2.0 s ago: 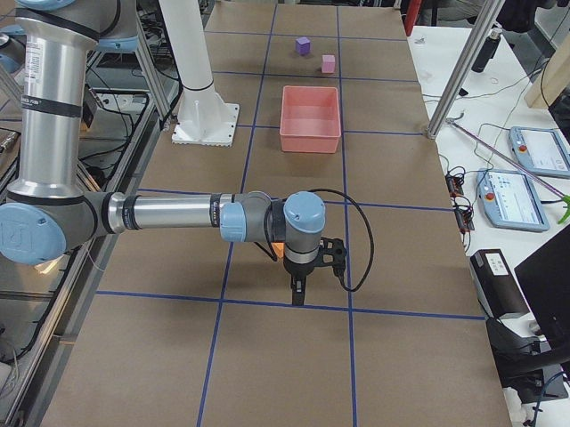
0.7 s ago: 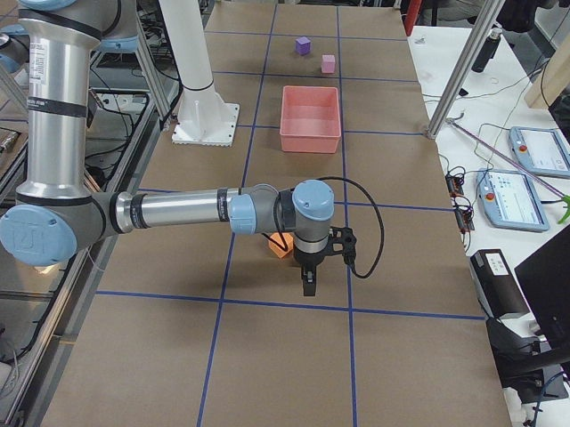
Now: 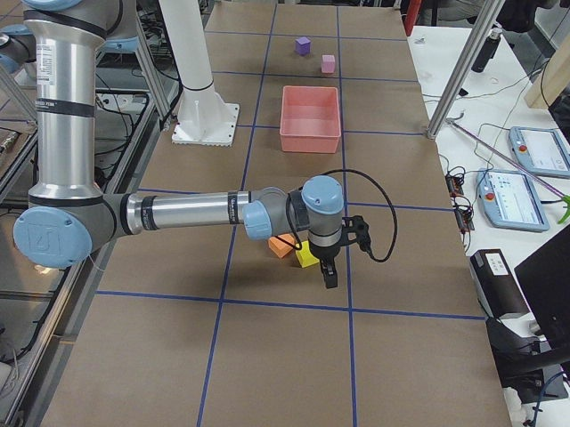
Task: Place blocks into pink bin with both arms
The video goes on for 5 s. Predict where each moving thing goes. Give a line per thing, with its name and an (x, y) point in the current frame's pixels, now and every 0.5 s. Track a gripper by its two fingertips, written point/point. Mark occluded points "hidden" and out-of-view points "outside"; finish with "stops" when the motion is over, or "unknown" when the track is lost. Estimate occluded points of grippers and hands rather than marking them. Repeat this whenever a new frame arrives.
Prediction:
pink block: (328, 64) (328, 64) (328, 64) (328, 64) (328, 64) (328, 64) (329, 65) (324, 74) (320, 84) (315, 94) (310, 105)
robot's left gripper: outside (325, 3)/(321, 9) (324, 28)/(323, 34) (328, 45)/(330, 53) (328, 54)/(329, 63) (327, 59)/(327, 67) (329, 60)/(329, 65) (334, 60)/(335, 64) (320, 81)/(322, 85) (310, 91)/(311, 98) (314, 68)/(313, 78)
robot's right gripper: (323, 254)/(331, 282) (334, 229)/(345, 254) (334, 221)/(343, 244) stops

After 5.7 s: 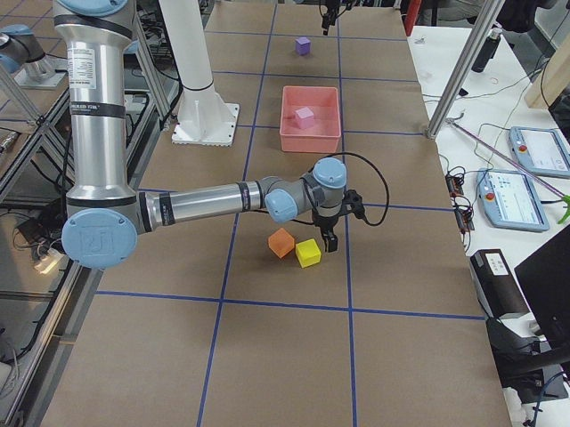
yellow block: (308, 253) (308, 253) (308, 253) (309, 253) (319, 230) (329, 206) (323, 168) (314, 127) (311, 124) (309, 134) (308, 138)
robot's left gripper: (332, 26)/(325, 36) (336, 8)/(327, 17) (336, 7)/(327, 16) (335, 7)/(327, 15) (335, 2)/(327, 11) outside/(327, 3) outside/(327, 3) outside/(327, 4) outside/(328, 5) (328, 5)/(323, 11) (318, 16)/(312, 22)
robot's right gripper: (319, 226)/(328, 249) (314, 230)/(321, 253) (308, 240)/(316, 262) (304, 241)/(312, 262) (309, 238)/(314, 252) (329, 195)/(333, 208) (325, 139)/(326, 151) (313, 114)/(312, 124) (310, 107)/(309, 122) (320, 108)/(319, 124) (332, 120)/(334, 137)

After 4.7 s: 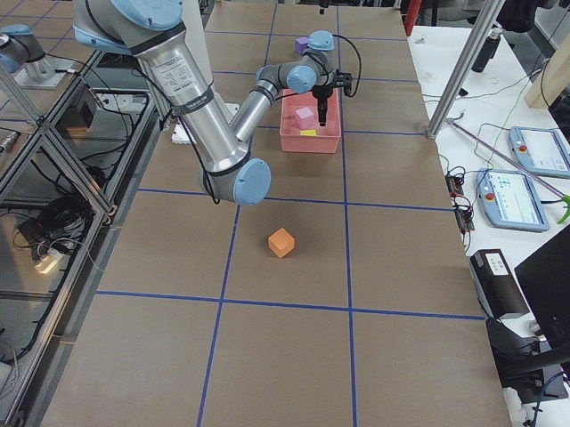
purple block: (303, 45) (303, 45) (303, 45) (303, 45) (303, 45) (304, 45) (309, 43) (313, 46) (314, 65) (309, 94) (307, 107)
robot's left gripper: (325, 8)/(320, 14) (314, 22)/(306, 29) (307, 31)/(296, 38) (307, 34)/(295, 40) (311, 40)/(300, 46) (308, 45)/(299, 49) (308, 46)/(300, 48) (319, 47)/(315, 50) (315, 69)/(313, 73) (309, 77)/(307, 83) (310, 65)/(308, 73)
robot's right gripper: (326, 112)/(326, 128) (334, 125)/(336, 142) (334, 133)/(338, 151) (334, 136)/(338, 154) (334, 137)/(338, 155) (334, 138)/(338, 157) (333, 139)/(338, 157) (330, 156)/(338, 174) (319, 186)/(329, 206) (308, 202)/(317, 223) (298, 211)/(308, 233)

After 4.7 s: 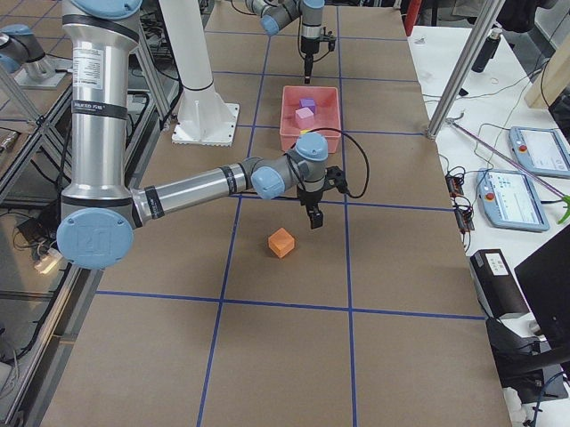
orange block: (281, 243) (281, 243) (281, 243) (281, 243) (281, 243) (284, 238) (299, 198) (314, 159) (315, 131) (310, 108) (310, 119)
robot's left gripper: (308, 74)/(307, 83) (313, 53)/(308, 61) (324, 23)/(315, 31) (325, 20)/(315, 26) (325, 20)/(315, 27) (325, 20)/(315, 27) (325, 20)/(315, 27) (325, 19)/(317, 27) (330, 5)/(326, 14) stops
robot's right gripper: (304, 206)/(314, 227) (294, 214)/(306, 235) (285, 216)/(299, 236) (279, 225)/(293, 244) (274, 232)/(287, 251) (274, 236)/(286, 254) (287, 219)/(295, 231) (311, 165)/(316, 178) (315, 113)/(316, 125) (309, 97)/(308, 108) (311, 93)/(311, 108)

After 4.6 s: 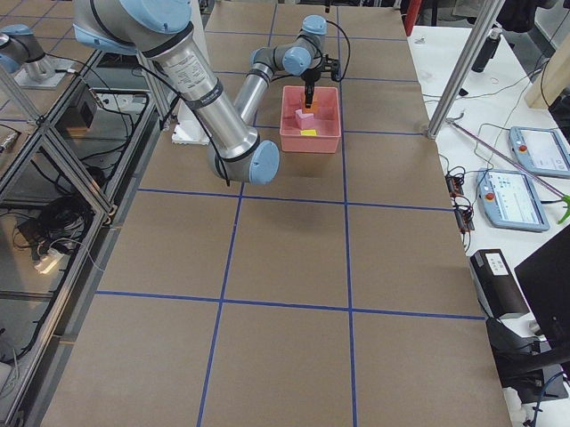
orange block: (309, 104) (310, 122) (311, 128) stops
robot's left gripper: (331, 1)/(327, 10) (331, 2)/(327, 11) (329, 0)/(325, 9) outside outside outside stops
robot's right gripper: (308, 96)/(308, 107) (313, 93)/(313, 108) (334, 109)/(336, 126) (352, 154)/(361, 174) (346, 206)/(359, 229) (325, 251)/(337, 278) (302, 280)/(310, 311) (301, 281)/(306, 314) (302, 280)/(306, 313) stops

